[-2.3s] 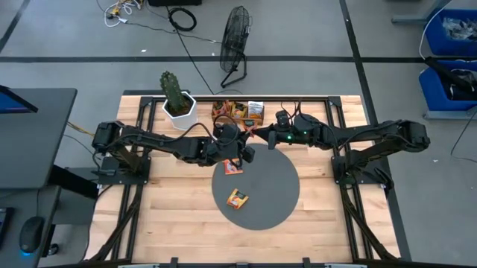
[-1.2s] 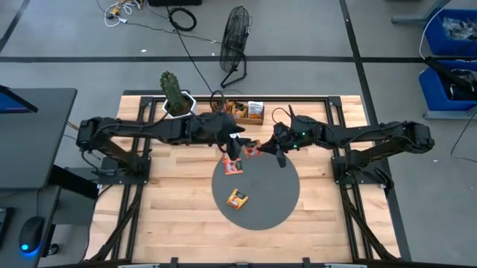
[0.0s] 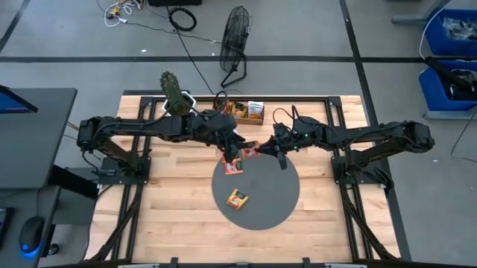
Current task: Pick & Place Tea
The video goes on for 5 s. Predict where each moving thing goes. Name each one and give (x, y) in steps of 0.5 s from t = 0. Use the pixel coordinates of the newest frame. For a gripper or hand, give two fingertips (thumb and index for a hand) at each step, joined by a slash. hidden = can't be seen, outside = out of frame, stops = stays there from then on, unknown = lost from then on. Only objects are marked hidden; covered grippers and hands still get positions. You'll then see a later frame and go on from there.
red tea packet: (250, 149) (249, 147) (236, 109) (227, 108) (223, 110) (222, 111) (222, 111) (222, 111) hidden (221, 111) (221, 111)
robot's left gripper: (245, 140)/(247, 146) (245, 138)/(245, 139) (234, 112)/(234, 112) (228, 108)/(228, 108) (219, 107)/(219, 107) (220, 111)/(220, 111) (220, 111)/(220, 111) (216, 107)/(218, 110) (229, 106)/(233, 114) (239, 136)/(242, 144) (230, 171)/(237, 177)
robot's right gripper: (256, 150)/(256, 150) (256, 152)/(256, 151) (262, 152)/(261, 147) (261, 149)/(261, 145) (261, 147)/(260, 143) (260, 146)/(260, 142) (260, 146)/(261, 142) (260, 146)/(261, 142) (260, 145)/(261, 141) (262, 147)/(262, 143) (265, 153)/(264, 149)

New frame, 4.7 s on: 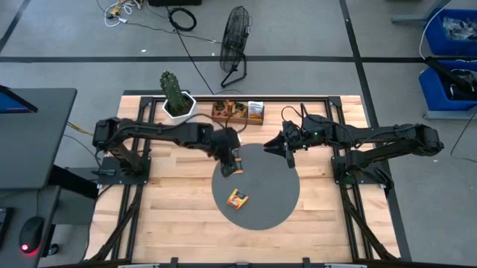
yellow tea packet: (237, 199) (237, 199) (237, 199) (238, 199) (242, 202) (243, 189) (244, 176) (244, 163) (245, 159) (245, 158) (245, 147)
robot's left gripper: (233, 156)/(236, 163) (228, 180)/(236, 187) (227, 201)/(235, 207) (227, 204)/(234, 209) (230, 205)/(232, 207) (233, 203)/(233, 203) (233, 178)/(233, 178) (236, 165)/(236, 165) (236, 160)/(236, 160) (237, 158)/(237, 158) (236, 156)/(237, 157)
robot's right gripper: (264, 150)/(264, 146) (267, 160)/(266, 156) (269, 170)/(268, 165) (269, 171)/(268, 166) (268, 170)/(268, 165) (268, 170)/(268, 165) (266, 162)/(266, 157) (259, 157)/(259, 150) (248, 157)/(249, 150) (248, 155)/(249, 150) (248, 152)/(248, 152)

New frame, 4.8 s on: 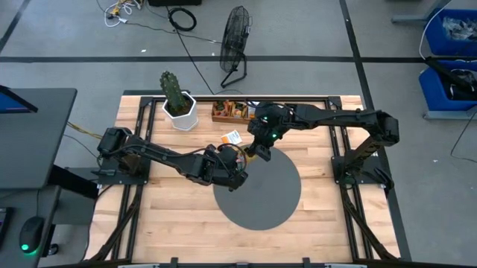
yellow tea packet: (245, 157) (244, 132) (241, 113) stops
robot's left gripper: (237, 157)/(237, 157) (232, 160)/(235, 163) (220, 154)/(223, 158) (212, 134)/(216, 138) (208, 121)/(212, 124) (206, 115)/(211, 118) (208, 114)/(212, 117) (213, 123)/(216, 127) (226, 132)/(230, 136) (224, 132)/(231, 140) (223, 130)/(229, 137)
robot's right gripper: (248, 153)/(248, 153) (248, 132)/(248, 132) (243, 110)/(243, 110) (241, 106)/(241, 106) (240, 111)/(240, 111) (239, 113)/(239, 113) (237, 110)/(238, 103) (249, 106)/(250, 98) (260, 135)/(262, 128) (262, 149)/(264, 141) (260, 152)/(261, 144)

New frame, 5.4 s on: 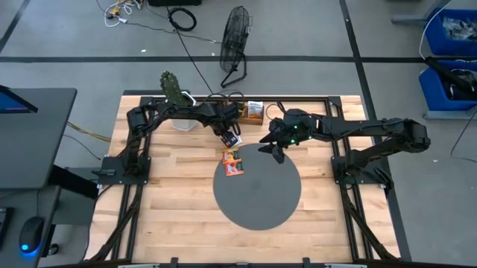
white and orange tea packet: (232, 139) (236, 135) (240, 131) (244, 129) (252, 134) (255, 135) (259, 122) (255, 111) hidden hidden hidden
human hand: outside outside outside outside outside outside outside (284, 266)/(285, 259) (280, 266)/(279, 256) (278, 265)/(275, 255) (278, 264)/(276, 246)
robot's left gripper: (224, 133)/(229, 140) (226, 138)/(228, 140) (230, 136)/(230, 136) (241, 130)/(241, 130) (250, 134)/(250, 134) (250, 134)/(250, 134) (242, 136)/(246, 142) (229, 130)/(234, 138) (223, 127)/(228, 134) stops
robot's right gripper: (258, 150)/(260, 142) (258, 150)/(260, 142) (258, 148)/(260, 140) (260, 130)/(264, 125) (259, 135)/(260, 132) (257, 132)/(257, 132) (262, 123)/(262, 123) (253, 99)/(253, 99) (253, 107)/(253, 107) (253, 111)/(253, 111) (252, 113)/(252, 109)

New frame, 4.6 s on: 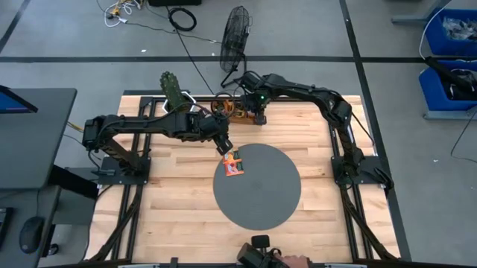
yellow tea packet: (232, 156) (232, 156) (232, 156) (232, 156) (232, 156) (232, 156) (231, 156) (230, 156) (237, 142) (242, 139) (246, 138)
human hand: (277, 265)/(275, 255) (278, 264)/(277, 244) outside outside outside outside outside outside outside outside outside
robot's left gripper: (222, 126)/(228, 134) (222, 126)/(227, 133) (222, 129)/(227, 137) (230, 141)/(230, 149) (230, 143)/(229, 151) (227, 149)/(226, 157) (227, 150)/(226, 156) (225, 151)/(225, 151) (230, 138)/(230, 138) (238, 139)/(238, 139) (242, 137)/(242, 138)
robot's right gripper: (253, 112)/(253, 112) (252, 113)/(252, 107) (260, 111)/(261, 103) (271, 141)/(269, 133) (271, 157)/(269, 151) (266, 156)/(265, 149) (265, 155)/(265, 148) (264, 153)/(264, 146) (258, 139)/(260, 133) (253, 138)/(255, 134) (250, 139)/(252, 135)

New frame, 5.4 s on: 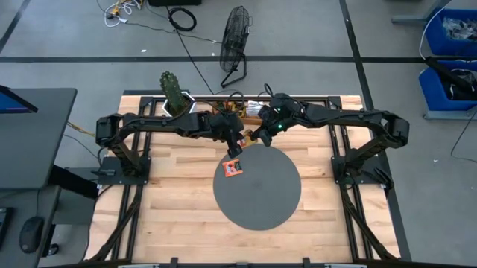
yellow tea packet: (247, 138) (249, 136) (244, 112) (238, 110) hidden hidden hidden hidden hidden hidden hidden
human hand: outside outside outside outside (261, 267)/(259, 261) (261, 267)/(259, 258) (261, 266)/(259, 257) (262, 267)/(260, 258) (263, 267)/(261, 257) (264, 267)/(262, 254) (263, 267)/(261, 252)
robot's left gripper: (243, 137)/(243, 137) (237, 136)/(239, 138) (224, 129)/(227, 132) (216, 117)/(219, 120) (214, 114)/(217, 117) stops
robot's right gripper: (251, 137)/(251, 136) (252, 132)/(252, 132) (247, 109)/(247, 109) (242, 111)/(242, 111) (238, 111)/(238, 111) (239, 111)/(239, 111) (239, 111)/(239, 111) (239, 111)/(239, 111) (238, 113)/(238, 113) (240, 113)/(240, 109) (237, 113)/(237, 104)

